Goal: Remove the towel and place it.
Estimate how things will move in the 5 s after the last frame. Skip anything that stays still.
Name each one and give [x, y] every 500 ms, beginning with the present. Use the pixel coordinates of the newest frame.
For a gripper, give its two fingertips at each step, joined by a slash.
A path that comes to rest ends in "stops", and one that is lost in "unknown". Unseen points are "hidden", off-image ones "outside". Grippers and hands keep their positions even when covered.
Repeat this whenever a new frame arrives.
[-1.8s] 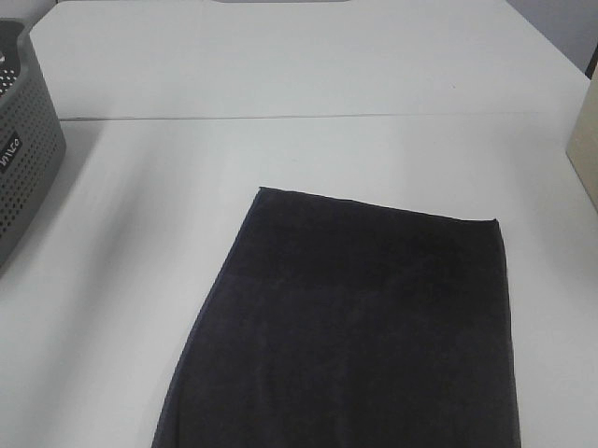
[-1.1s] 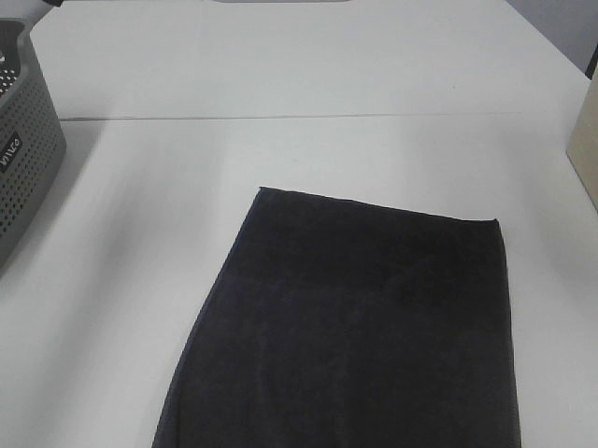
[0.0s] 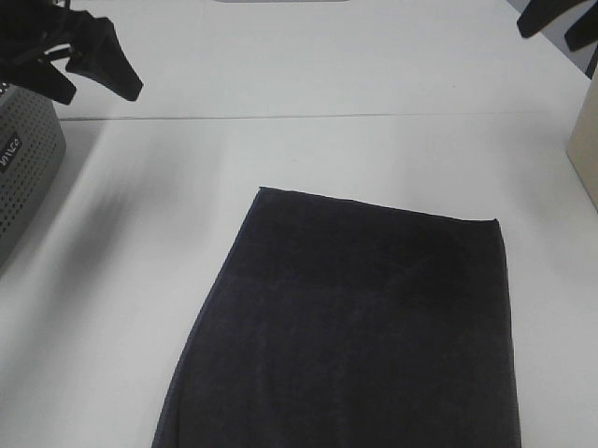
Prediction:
left gripper: [136, 96]/[70, 101] [185, 139]/[131, 145] [220, 174]/[174, 175] [236, 193]/[194, 192] [253, 193]/[209, 191] [264, 188]/[220, 190] [282, 192]/[237, 192] [268, 199]/[234, 197] [264, 199]/[234, 197] [269, 192]/[231, 187] [279, 186]/[242, 186]
right gripper: [522, 35]/[570, 48] [492, 161]/[538, 169] [476, 205]/[522, 209] [468, 231]/[513, 235] [462, 227]/[506, 235] [455, 221]/[499, 231] [434, 221]/[476, 227] [429, 227]/[464, 228] [424, 226]/[467, 227] [447, 220]/[494, 228] [458, 233]/[495, 237]

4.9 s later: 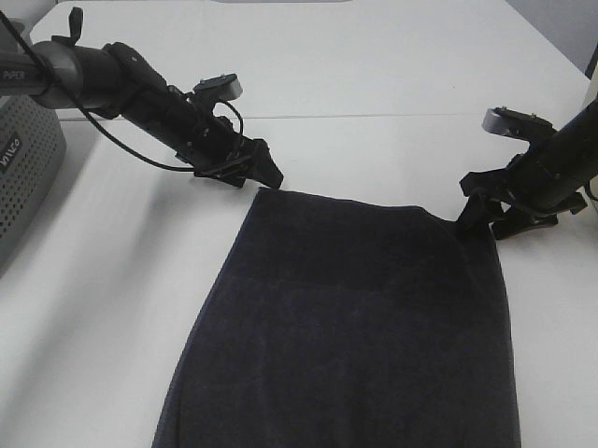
dark navy towel: [356, 338] [356, 338] [356, 338] [355, 337] [350, 332] [341, 318] [331, 305] [322, 297] stops
left gripper: [278, 186]/[241, 186] [283, 188]/[247, 186] [300, 199]/[279, 198] [293, 201]/[286, 201] [283, 190]/[277, 191] [266, 168]/[260, 169] [256, 143]/[250, 144] [239, 119]/[234, 121] [240, 127]/[235, 129] [250, 117]/[245, 120] [250, 124]/[245, 126]
right gripper: [458, 233]/[496, 237] [460, 231]/[487, 234] [460, 231]/[479, 234] [465, 229]/[472, 231] [458, 206]/[464, 209] [438, 160]/[443, 163] [419, 123]/[425, 127] [391, 93]/[398, 98] [374, 100]/[380, 105] stops

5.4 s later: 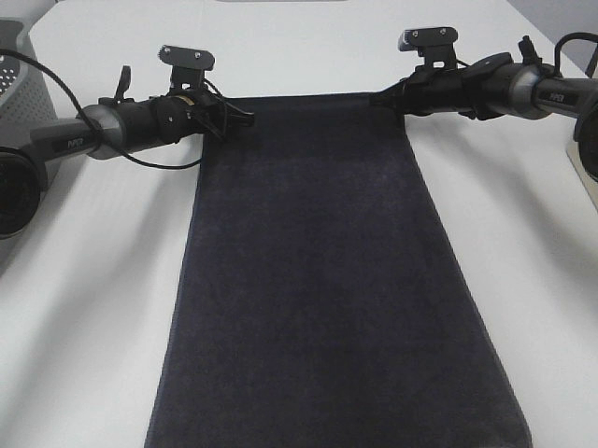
left gripper: [250, 122]/[245, 125] [244, 117]/[238, 123] [237, 111]/[232, 121] [238, 120]/[234, 130] [238, 122]/[234, 132] [234, 108]/[229, 119] [221, 95]/[207, 105] [182, 46]/[173, 64] [143, 59]/[98, 63] outside outside
right gripper: [371, 100]/[377, 105] [378, 101]/[386, 108] [386, 103]/[394, 111] [390, 115]/[397, 122] [402, 96]/[412, 110] [402, 96]/[412, 110] [400, 98]/[409, 112] [411, 53]/[416, 67] [445, 69]/[465, 71] [474, 47]/[499, 50] [506, 62]/[534, 65]

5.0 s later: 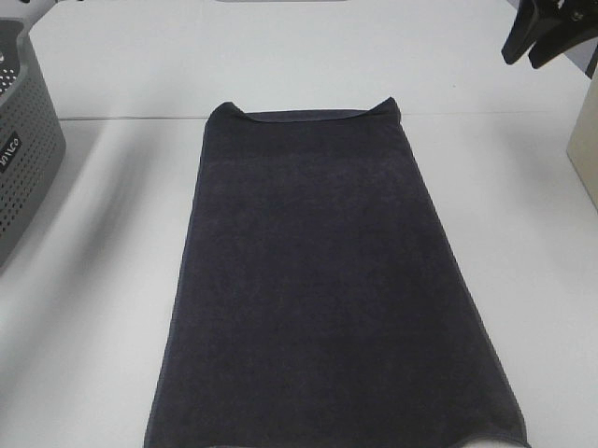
right gripper: [506, 62]/[534, 65] [554, 165]/[582, 172] outside outside outside outside outside outside outside outside outside

